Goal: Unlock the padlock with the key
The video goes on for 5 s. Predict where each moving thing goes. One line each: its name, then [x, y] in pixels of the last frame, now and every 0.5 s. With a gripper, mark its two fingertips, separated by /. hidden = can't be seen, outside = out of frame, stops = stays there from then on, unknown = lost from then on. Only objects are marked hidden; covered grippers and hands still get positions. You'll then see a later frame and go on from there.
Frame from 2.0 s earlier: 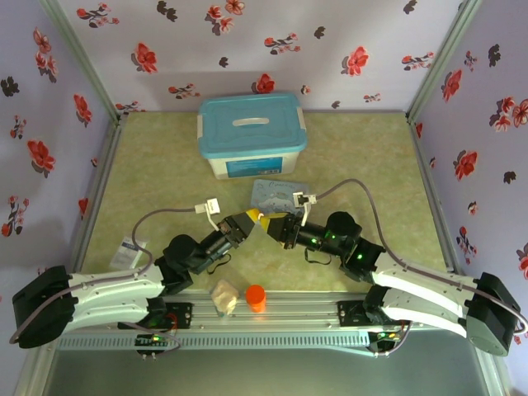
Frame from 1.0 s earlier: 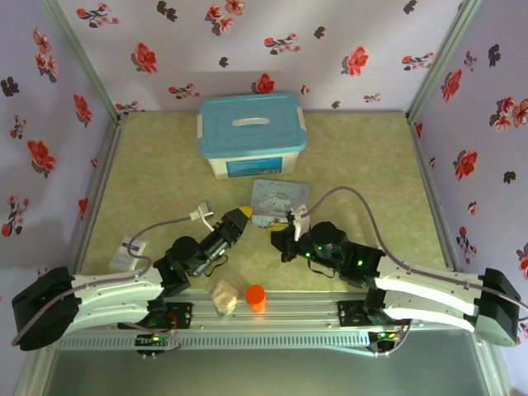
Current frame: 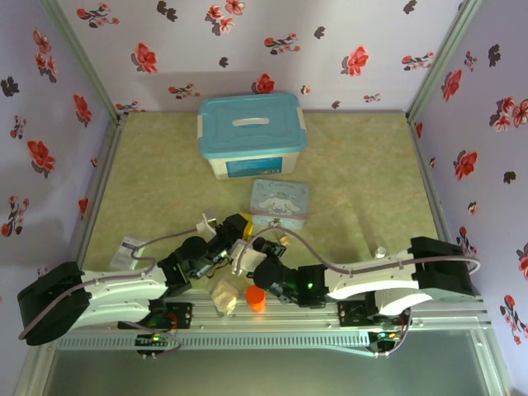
small metal key: hidden hidden hidden [243, 232] [244, 230] [244, 228] [244, 226] [244, 224] [244, 224] [256, 219] [276, 217]
robot's left gripper: [252, 223]/[252, 216] [250, 221]/[250, 220] [249, 220]/[249, 220] [246, 213]/[246, 213] [246, 204]/[246, 204] [248, 202]/[248, 202] [249, 201]/[249, 201] [248, 200]/[249, 200] [249, 200]/[249, 200] [243, 203]/[247, 196] [239, 202]/[259, 197]
robot's right gripper: [249, 237]/[249, 237] [249, 237]/[249, 237] [250, 243]/[256, 233] [266, 222]/[279, 214] [251, 222]/[255, 221] [248, 221]/[250, 221] [246, 221]/[247, 220] [245, 220]/[246, 220] [246, 221]/[246, 221] [256, 218]/[256, 218] [282, 216]/[282, 216]

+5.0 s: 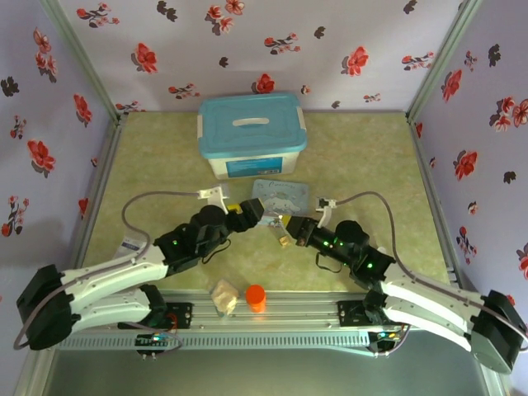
small metal key: [278, 217] [303, 230] [310, 235] [309, 238] [305, 243] [301, 244] [299, 243] [296, 240] [294, 243] [294, 241] [296, 238]
robot's left gripper: [239, 205]/[260, 200] [260, 223]/[281, 222] [270, 235]/[288, 235] [275, 235]/[287, 234] [280, 232]/[290, 230] [286, 234]/[290, 232] [287, 236]/[288, 235] [284, 235]/[285, 234] [285, 231]/[285, 230] stops
robot's right gripper: [285, 217]/[285, 217] [310, 232]/[310, 232] [315, 237]/[315, 237] [314, 238]/[314, 238] [308, 244]/[308, 244] [305, 245]/[305, 245] [305, 248]/[305, 248] [301, 240]/[301, 240] [298, 244]/[298, 244] [298, 242]/[298, 242] [300, 239]/[300, 239]

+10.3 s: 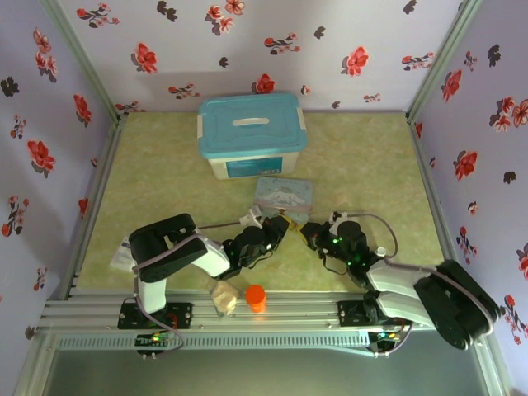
small metal key: [295, 228] [293, 226] [294, 234] [291, 239] hidden hidden [284, 241] [283, 242] hidden hidden hidden
brass padlock: [288, 221] [287, 219] [287, 227] [284, 230] [279, 230] [279, 231] [278, 232] [274, 233] [268, 233] [264, 232] hidden
light blue cartoon tin box: [283, 200] [283, 199] [283, 203] [282, 205] [281, 206] [280, 206] [280, 207] [281, 208] [279, 207] [275, 207] [271, 208]
robot's left gripper: [291, 221]/[291, 221] [288, 219]/[288, 219] [289, 227]/[290, 226] [286, 231]/[286, 231] [285, 230]/[286, 229] [283, 231]/[283, 230] [282, 234]/[282, 233] [280, 238]/[283, 235] [274, 238]/[276, 237] [264, 240]/[269, 238] [254, 239]/[259, 239]
robot's right gripper: [298, 227]/[298, 227] [295, 226]/[295, 226] [297, 229]/[303, 231] [296, 244]/[304, 239] [289, 245]/[295, 238] [289, 239]/[290, 239] [286, 244]/[287, 244] [282, 249]/[282, 248] [275, 250]/[284, 246] [288, 241]/[298, 239] [290, 239]/[300, 237]

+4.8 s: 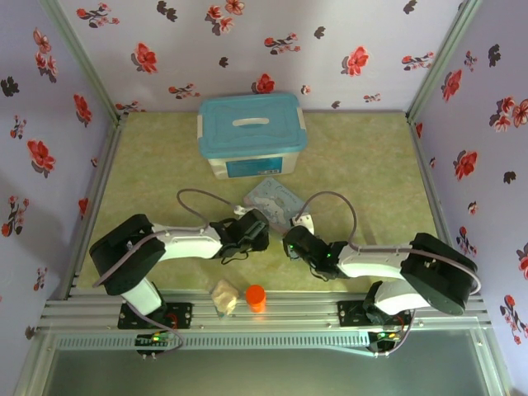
small metal key: hidden hidden hidden hidden [260, 249] [254, 242] [256, 227] [255, 226] hidden hidden hidden
brass padlock: hidden hidden hidden hidden [258, 236] [255, 229] [265, 219] [264, 219] [270, 220] [276, 221] [276, 221]
light blue cartoon tin box: [274, 207] [269, 210] [270, 210] [270, 209] [271, 206] [271, 198] [278, 191] stops
robot's left gripper: [258, 239]/[265, 238] [250, 240]/[255, 240] [250, 238]/[255, 239] [256, 237]/[263, 238] [238, 226]/[250, 226] [221, 213]/[232, 211] [230, 216]/[241, 215] [239, 223]/[246, 223] [261, 218]/[267, 219] [276, 229]/[280, 230] [260, 213]/[265, 214]
robot's right gripper: [289, 239]/[300, 236] [290, 239]/[300, 237] [290, 239]/[301, 237] [290, 239]/[300, 237] [268, 245]/[276, 242] [262, 234]/[273, 232] [298, 212]/[309, 214] [285, 224]/[296, 226] [293, 229]/[304, 230] [290, 233]/[302, 234] [277, 229]/[290, 229]

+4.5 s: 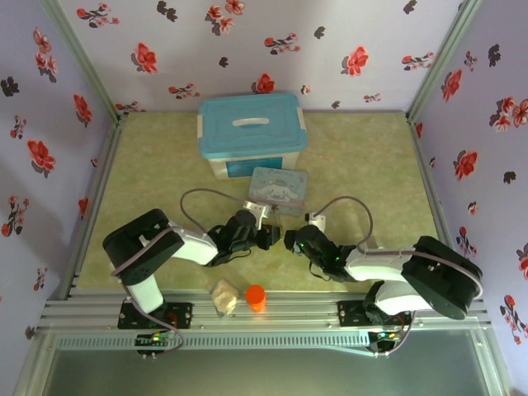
brass padlock: [276, 221] [276, 221] [275, 220] [277, 221] [278, 221] [279, 220] [280, 220] [282, 220] [285, 220] [288, 219] [287, 211]
robot's left gripper: [276, 229]/[280, 230] [260, 213]/[265, 214] [250, 221]/[256, 222] [251, 207]/[256, 207] [251, 208]/[257, 208] [250, 209]/[256, 209] [253, 202]/[259, 203] [257, 194]/[264, 194] [255, 194]/[266, 196] [276, 186]/[286, 191] [277, 186]/[286, 192]
robot's right gripper: [290, 233]/[303, 234] [277, 229]/[289, 229] [280, 229]/[285, 229] [289, 233]/[291, 233] [286, 223]/[298, 223] [279, 225]/[286, 224] [281, 228]/[287, 228] [282, 229]/[285, 229] [287, 226]/[289, 227] [286, 227]/[288, 228] [282, 218]/[284, 219]

